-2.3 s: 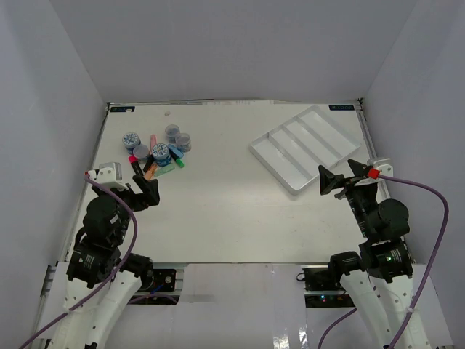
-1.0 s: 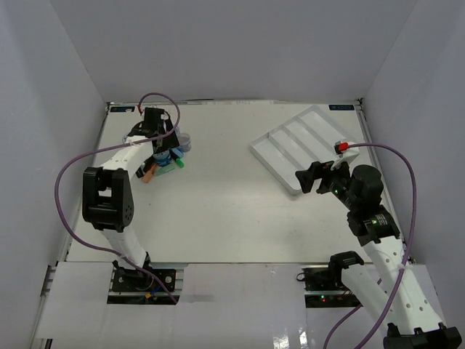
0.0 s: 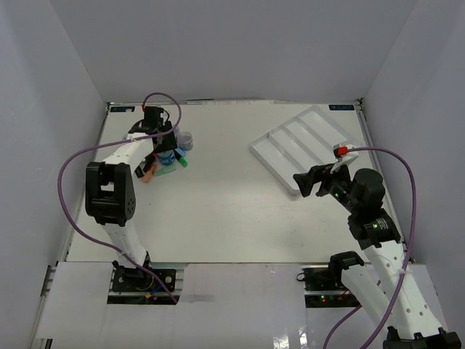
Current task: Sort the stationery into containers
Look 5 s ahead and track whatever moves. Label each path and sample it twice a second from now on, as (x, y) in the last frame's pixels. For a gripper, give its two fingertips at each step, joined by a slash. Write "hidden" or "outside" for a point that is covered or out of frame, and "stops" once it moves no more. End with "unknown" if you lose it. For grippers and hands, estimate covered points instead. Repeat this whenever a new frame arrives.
blue jar with patterned lid: (166, 154) (217, 166) (244, 176) (247, 179) (248, 179) (248, 179) (249, 173) (283, 146) (318, 120) stops
robot's left gripper: (157, 151)/(173, 147) (220, 150)/(236, 156) (242, 172)/(256, 181) (229, 156)/(250, 164) (166, 170)/(189, 168) (159, 180)/(183, 178) (159, 180)/(182, 178) (159, 180)/(182, 179) (160, 183)/(183, 181) stops
robot's right gripper: (294, 174)/(315, 167) (292, 176)/(312, 168) (294, 175)/(315, 167) (283, 169)/(304, 162) (249, 178)/(268, 166) (240, 183)/(259, 171) (242, 177)/(256, 168) (302, 102)/(321, 100) (313, 118)/(330, 118) (314, 115)/(330, 115) (309, 118)/(329, 118)

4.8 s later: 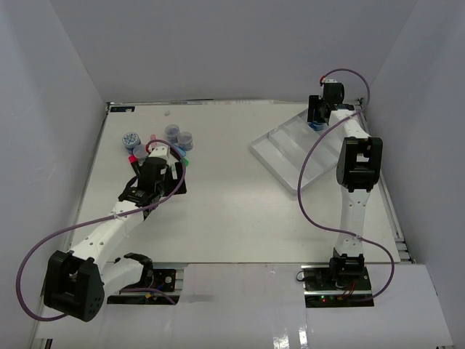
blue jar with patterned lid: (132, 142) (132, 142) hidden (132, 142) (132, 142) (144, 138) (216, 128) (246, 170) stops
robot's left gripper: (160, 185)/(183, 183) (162, 182)/(185, 179) (120, 155)/(140, 143) (117, 141)/(136, 131) (123, 144)/(137, 137) (122, 130)/(137, 124) (212, 118)/(230, 122) (239, 165)/(255, 171) (234, 164)/(255, 171) (184, 146)/(207, 145) (160, 181)/(183, 178)
robot's right gripper: (312, 118)/(328, 118) (312, 102)/(333, 101) (313, 99)/(336, 96) (301, 120)/(320, 117) (297, 122)/(315, 118) (296, 123)/(314, 119) (302, 127)/(321, 125) (290, 142)/(310, 135) (277, 158)/(297, 149) (250, 167)/(267, 155) (238, 175)/(255, 163)

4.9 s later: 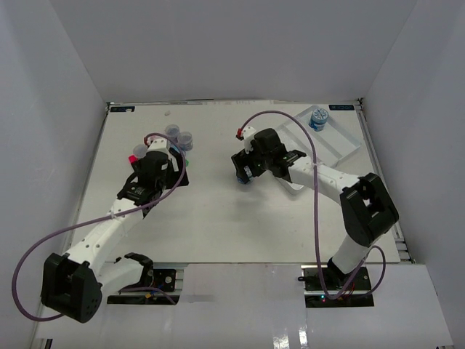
blue jar with patterned lid: (246, 172) (246, 172) hidden (333, 129) (334, 131) (335, 133) hidden (335, 134) stops
robot's left gripper: (161, 176)/(185, 173) (159, 182)/(182, 179) (158, 181)/(181, 179) (155, 180)/(179, 178) (155, 181)/(179, 178) (155, 181)/(179, 179) (160, 169)/(183, 165) (133, 152)/(153, 142) (131, 151)/(150, 142) (128, 151)/(148, 143) (128, 154)/(148, 145)
robot's right gripper: (238, 174)/(254, 162) (238, 177)/(254, 166) (252, 158)/(267, 150) (326, 126)/(344, 129) (330, 133)/(346, 137) (327, 128)/(348, 133) (297, 117)/(320, 116) (274, 158)/(294, 152) (274, 168)/(294, 161) stops

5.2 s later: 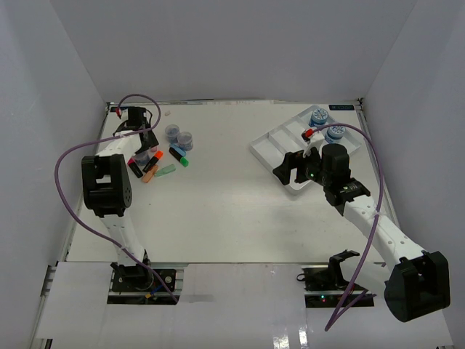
clear tub of paper clips: (142, 156) (150, 151) (177, 142) (230, 165) (237, 180) (237, 180) (237, 180) (237, 180) hidden (301, 130) (302, 130)
robot's left gripper: (129, 155)/(148, 147) (133, 156)/(147, 150) (171, 134)/(188, 132) (228, 167)/(243, 171) (225, 169)/(246, 175) (176, 150)/(199, 147) (158, 175)/(181, 172) stops
robot's right gripper: (274, 170)/(292, 163) (274, 172)/(292, 164) (274, 170)/(293, 163) (277, 172)/(297, 165) (273, 177)/(292, 169) (242, 181)/(259, 168) (227, 180)/(244, 166) (233, 182)/(244, 172) (277, 121)/(292, 118) (296, 126)/(310, 127) (293, 126)/(311, 129)

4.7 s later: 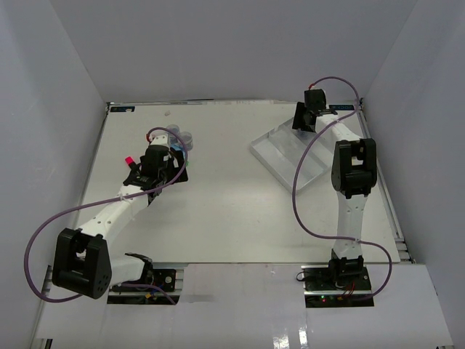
clear tub of paper clips: (172, 134) (172, 134) hidden hidden (172, 134) (174, 129) (175, 124) hidden (240, 177) stops
robot's left gripper: (161, 175)/(184, 172) (162, 175)/(185, 172) (163, 154)/(185, 149) (161, 128)/(181, 120) (162, 132)/(180, 125) (164, 132)/(178, 128) (173, 120)/(188, 118) (236, 167)/(251, 172) (229, 174)/(250, 179) (188, 145)/(211, 144) (160, 177)/(184, 174)
robot's right gripper: (297, 127)/(311, 129) (292, 126)/(311, 129) (297, 123)/(320, 127) (294, 158)/(314, 159) (291, 164)/(311, 163) (291, 164)/(311, 162) (291, 163)/(311, 161) (285, 169)/(304, 166) (272, 179)/(291, 172) (246, 178)/(264, 167) (233, 179)/(250, 167)

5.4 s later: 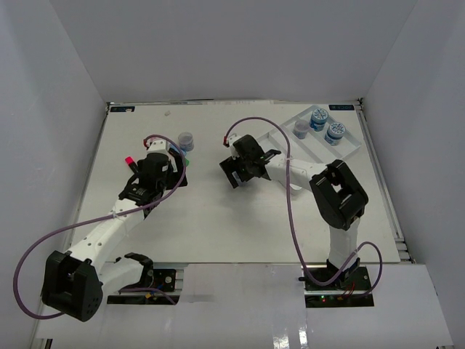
clear tub of paper clips: (240, 177) hidden hidden (314, 139) stops
clear tub of paper clips: (185, 141) (185, 141) (185, 141) (185, 141) (185, 141) (185, 141) hidden (186, 141) (191, 144) (201, 150) hidden
robot's left gripper: (159, 177)/(183, 174) (159, 177)/(182, 174) (160, 177)/(184, 175) (161, 178)/(184, 175) (161, 178)/(184, 176) (167, 162)/(190, 158) (171, 135)/(192, 131) (175, 141)/(195, 137) (180, 143)/(194, 141) (210, 156)/(225, 157) (234, 187)/(249, 192)
robot's right gripper: (231, 182)/(249, 170) (241, 172)/(254, 164) (299, 141)/(316, 140) (309, 138)/(324, 139) (301, 135)/(322, 138) (310, 117)/(334, 118) (305, 143)/(326, 143) (301, 144)/(322, 143) (301, 145)/(322, 144) (294, 151)/(315, 147) (278, 168)/(299, 161)

